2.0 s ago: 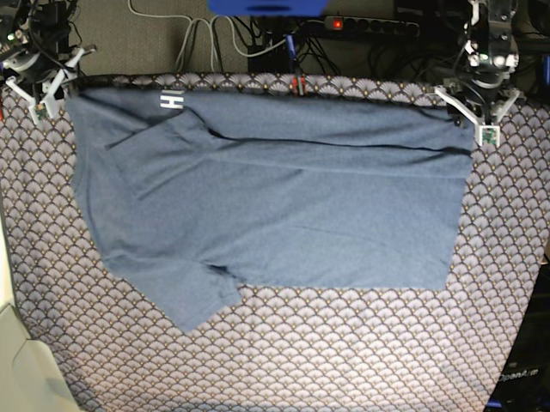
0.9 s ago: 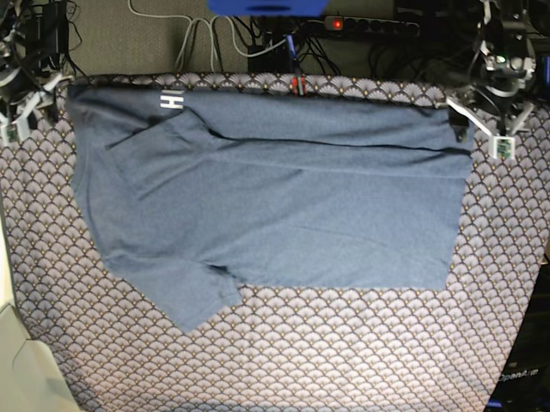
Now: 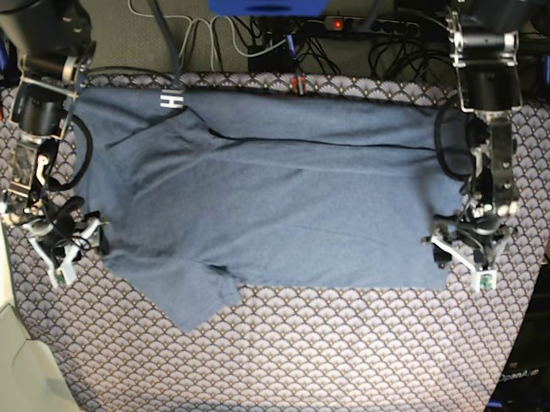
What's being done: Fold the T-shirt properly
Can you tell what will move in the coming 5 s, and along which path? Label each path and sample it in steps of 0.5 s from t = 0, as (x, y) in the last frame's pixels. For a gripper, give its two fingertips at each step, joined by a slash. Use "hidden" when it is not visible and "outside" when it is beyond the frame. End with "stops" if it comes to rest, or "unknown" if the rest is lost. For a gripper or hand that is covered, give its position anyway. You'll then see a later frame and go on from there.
blue T-shirt: (262, 196) (262, 196) (262, 196) (262, 196) (262, 196) (262, 196) (262, 196) (262, 194) (261, 191) (261, 173) (259, 161)
robot's left gripper: (468, 261)/(437, 264) (453, 260)/(423, 261) (447, 265)/(418, 269) (445, 278)/(416, 282) (448, 277)/(419, 282) (442, 273)/(415, 279) (431, 273)/(430, 274) (429, 274)/(427, 274) (429, 263)/(428, 263) (455, 237)/(453, 237) (459, 208)/(458, 209)
robot's right gripper: (106, 250)/(82, 255) (127, 252)/(104, 257) (130, 251)/(120, 254) (128, 250)/(122, 251) (126, 250)/(124, 251) (127, 250)/(124, 250) (126, 250)/(124, 251) (123, 249)/(121, 250) (120, 240)/(118, 241) (113, 213)/(111, 214) (110, 188)/(108, 189)

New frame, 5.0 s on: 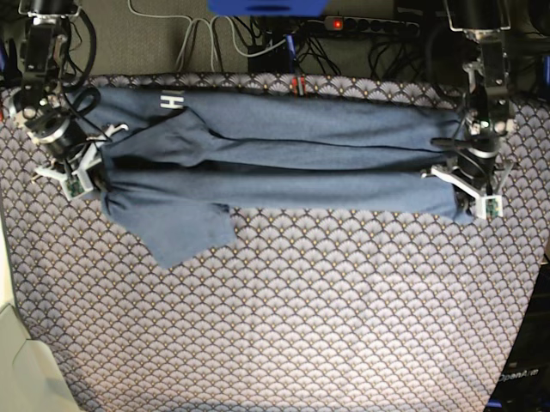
blue T-shirt: (259, 161) (258, 157) (257, 153) (256, 149) stops
robot's left gripper: (459, 208)/(458, 209) (466, 185)/(464, 185) (471, 184)/(461, 185) (470, 179)/(459, 180) (473, 180)/(462, 182) (472, 179)/(462, 181) (476, 178)/(458, 180) stops
robot's right gripper: (110, 188)/(108, 189) (108, 164)/(105, 166) (107, 162)/(105, 163) (90, 161)/(87, 162) (85, 154)/(83, 156) (89, 132)/(86, 133) (99, 127)/(83, 135) (65, 149)/(48, 157) (124, 206)/(109, 215) (140, 225)/(120, 237) (144, 228)/(123, 240)

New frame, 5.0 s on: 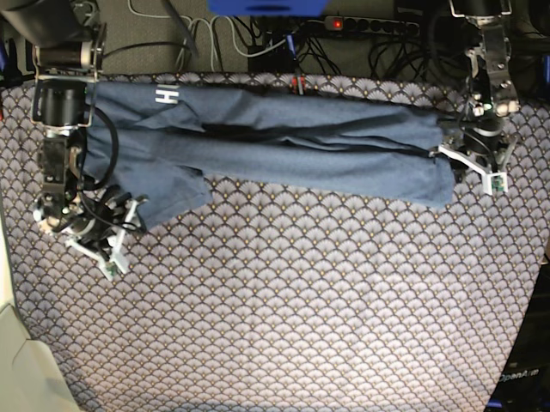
robot's left gripper: (475, 179)/(455, 181) (475, 179)/(455, 181) (475, 179)/(455, 181) (475, 178)/(455, 181) (476, 177)/(456, 179) (476, 177)/(456, 179) (477, 178)/(457, 180) (478, 177)/(458, 179) (478, 172)/(457, 174) (479, 180)/(446, 181) (472, 170)/(437, 178)
robot's right gripper: (144, 228)/(123, 240) (157, 217)/(136, 228) (159, 215)/(140, 225) (151, 220)/(149, 221) (149, 204)/(147, 205) (114, 184)/(112, 185) (85, 163)/(83, 164) (101, 145)/(99, 146) (118, 131)/(109, 136) (127, 127)/(109, 138) (127, 127)/(109, 138)

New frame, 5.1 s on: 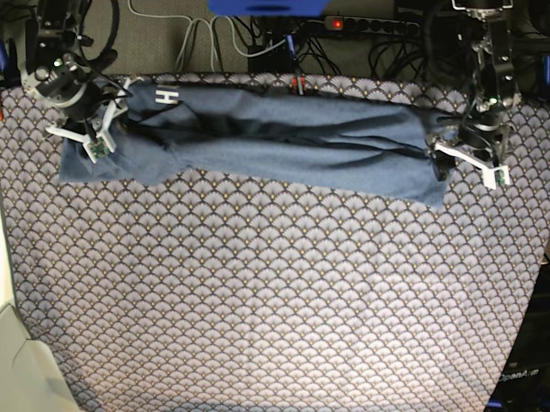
blue T-shirt: (256, 142) (256, 142) (247, 141) (235, 141) (222, 141) (212, 141) (205, 141) (202, 140) stops
robot's left gripper: (471, 171)/(436, 178) (457, 166)/(422, 173) (443, 169)/(435, 171) (429, 173)/(421, 174) (328, 177)/(322, 176) (261, 176)/(257, 175) (238, 178)/(233, 177) (226, 169)/(221, 168) (226, 166)/(183, 155) (268, 166)/(268, 166) (286, 159)/(285, 159)
robot's right gripper: (127, 127)/(109, 138) (127, 128)/(109, 138) (127, 128)/(108, 139) (126, 129)/(108, 140) (126, 129)/(108, 139) (126, 129)/(108, 139) (123, 129)/(105, 140) (123, 130)/(105, 141) (123, 130)/(105, 140) (122, 131)/(104, 142) (102, 144)/(75, 157)

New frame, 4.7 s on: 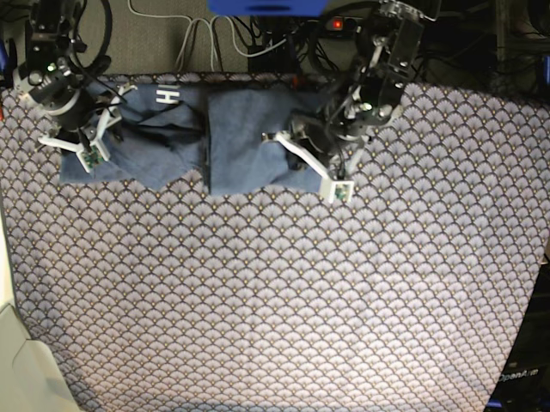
blue T-shirt: (201, 138) (201, 138) (201, 138) (201, 138) (203, 139) (207, 140) (211, 141) (218, 142) (229, 142) (242, 143) (257, 142)
robot's left gripper: (286, 165)/(286, 165) (286, 160)/(285, 160) (287, 159)/(286, 159) (287, 159)/(286, 159) (287, 160)/(286, 160) (288, 160)/(287, 160) (287, 173)/(287, 173) (301, 171)/(300, 171) (368, 169)/(368, 169) (382, 161)/(382, 161) (386, 156)/(386, 156)
robot's right gripper: (121, 139)/(102, 151) (90, 154)/(59, 166) (99, 140)/(70, 149) (93, 136)/(65, 144) (106, 134)/(78, 141) (124, 139)/(106, 145) (108, 143)/(105, 145) (101, 157)/(97, 159) (146, 151)/(142, 154) (215, 143)/(212, 146) (287, 134)/(284, 139)

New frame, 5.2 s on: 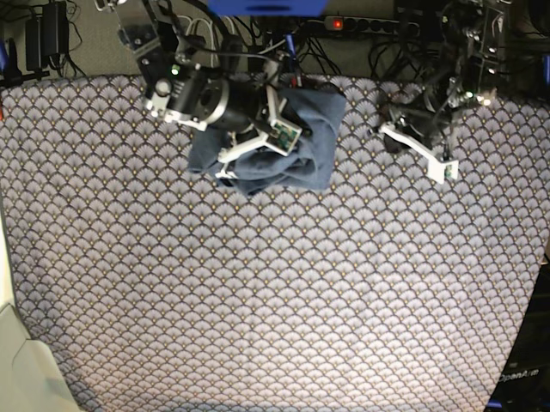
robot's left gripper: (385, 150)/(385, 150) (385, 139)/(385, 139) (384, 136)/(384, 136) (385, 131)/(385, 131) (384, 135)/(383, 135) (384, 137)/(383, 137) (384, 136)/(384, 136) (384, 136)/(383, 136) (385, 137)/(384, 137) (415, 122)/(414, 122) (417, 119)/(417, 119)
robot's right gripper: (303, 128)/(301, 133) (294, 158)/(291, 163) (335, 154)/(319, 180) (283, 208)/(263, 235) (188, 189)/(165, 208) (166, 158)/(142, 175) (221, 130)/(200, 151) (258, 121)/(238, 146) (258, 102)/(241, 129) (247, 176)/(226, 201) (319, 136)/(305, 164)

